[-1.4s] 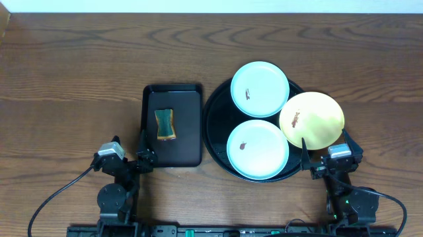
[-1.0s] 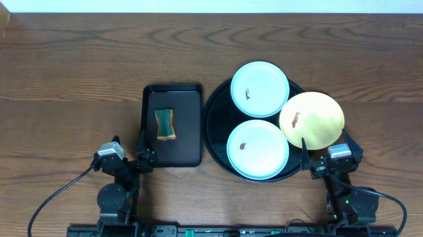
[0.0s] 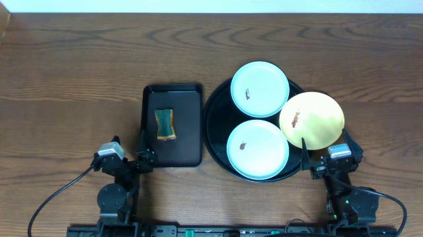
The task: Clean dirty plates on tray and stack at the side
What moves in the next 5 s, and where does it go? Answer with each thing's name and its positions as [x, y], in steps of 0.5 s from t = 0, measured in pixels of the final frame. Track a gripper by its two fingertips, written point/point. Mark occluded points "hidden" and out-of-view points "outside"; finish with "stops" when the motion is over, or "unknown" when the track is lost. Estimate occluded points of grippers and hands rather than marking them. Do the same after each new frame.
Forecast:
robot's left gripper: [117, 138]/[143, 132] [121, 137]/[148, 133] [122, 137]/[148, 133] [122, 137]/[148, 133] [121, 137]/[148, 133] [116, 136]/[142, 130] [90, 133]/[123, 127] [113, 108]/[146, 102] [128, 122]/[163, 115] [133, 130]/[163, 124] [144, 130]/[173, 125]
robot's right gripper: [304, 138]/[341, 131] [304, 138]/[341, 131] [304, 138]/[341, 131] [304, 138]/[341, 131] [304, 138]/[341, 131] [304, 138]/[341, 131] [300, 140]/[337, 132] [313, 128]/[353, 122] [296, 125]/[315, 126] [285, 148]/[300, 150] [284, 151]/[293, 153]

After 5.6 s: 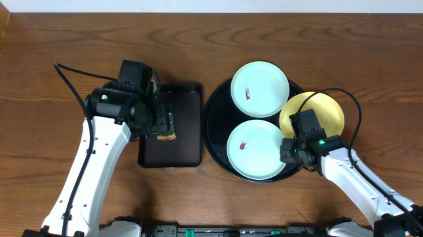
robot's left gripper: [143, 128]/[170, 124] [143, 127]/[171, 124] [146, 125]/[173, 122] [147, 121]/[173, 117] [151, 128]/[176, 124] [154, 134]/[176, 130] [159, 139]/[170, 136] [157, 130]/[169, 127] [154, 120]/[175, 116] [158, 119]/[170, 117] [160, 131]/[176, 128]

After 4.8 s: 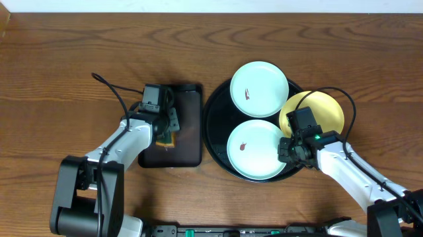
green and yellow sponge: [165, 132] [165, 133] [166, 133] [166, 133] [166, 133] [166, 133] [167, 133] [166, 134] [165, 130] [165, 121] [165, 118]
robot's left gripper: [162, 123]/[174, 120] [160, 126]/[174, 123] [162, 127]/[176, 125] [157, 130]/[171, 129] [158, 134]/[172, 132] [158, 135]/[172, 133] [160, 133]/[171, 131] [166, 128]/[167, 128] [161, 126]/[163, 126] [161, 114]/[163, 114] [161, 114]/[162, 114]

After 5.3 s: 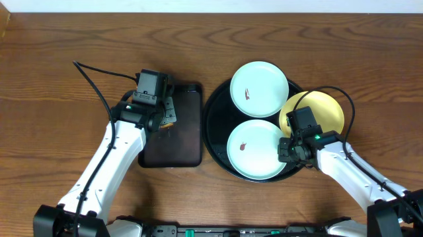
green and yellow sponge: [165, 117] [165, 120] [165, 118] [165, 118] [185, 124] [210, 131] [235, 139] [243, 141] [246, 144] [250, 141] [207, 110]
robot's left gripper: [159, 110]/[160, 109] [158, 115]/[159, 114] [159, 113]/[161, 112] [158, 110]/[160, 110] [154, 103]/[155, 103] [212, 116]/[214, 116] [237, 134]/[238, 134] [241, 137]/[242, 138] [244, 139]/[245, 139] [262, 145]/[263, 145] [193, 106]/[195, 106]

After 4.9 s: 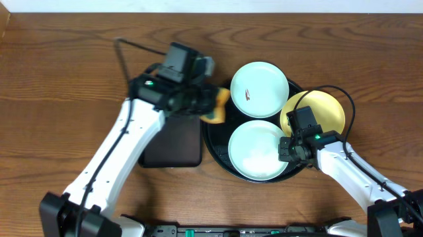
green and yellow sponge: [215, 106] [174, 124] stops
light green plate: [259, 150] [259, 150] [258, 150] [257, 149] [274, 133] [270, 119] [267, 109] [261, 111] [256, 113] [285, 100] [377, 89]
robot's left gripper: [211, 103]/[213, 103] [170, 120]/[172, 120] [162, 121]/[173, 120] [156, 121]/[179, 119] stops
robot's right gripper: [288, 151]/[288, 151] [288, 151]/[288, 151] [285, 152]/[288, 152] [288, 149]/[288, 149] [305, 127]/[305, 127] [307, 115]/[307, 115] [285, 102]/[285, 102] [279, 99]/[279, 99] [272, 104]/[272, 104] [318, 87]/[318, 87] outside

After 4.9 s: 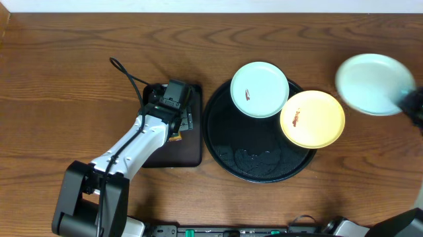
light green plate: [375, 84] [385, 109] [382, 109] stops
light green plate: [260, 90] [260, 90] [260, 90] [260, 90] [260, 90] [257, 91] [251, 103] [244, 117] [241, 120] stops
robot's left gripper: [155, 120]/[181, 118] [155, 120]/[181, 118] [154, 120]/[182, 118] [154, 120]/[182, 118] [154, 120]/[182, 118] [153, 120]/[182, 118] [154, 120]/[182, 118] [153, 120]/[182, 118] [153, 120]/[182, 118] [156, 125]/[183, 123] [169, 133]/[175, 132]
robot's right gripper: [416, 102]/[416, 102] [415, 126]/[415, 126] [397, 102]/[409, 112] [311, 63]/[325, 61] [285, 77]/[293, 74] [285, 83]/[287, 83] [278, 95]/[278, 95] [270, 118]/[270, 118] [269, 119]/[274, 119] [266, 120]/[268, 120] [266, 120]/[268, 120]

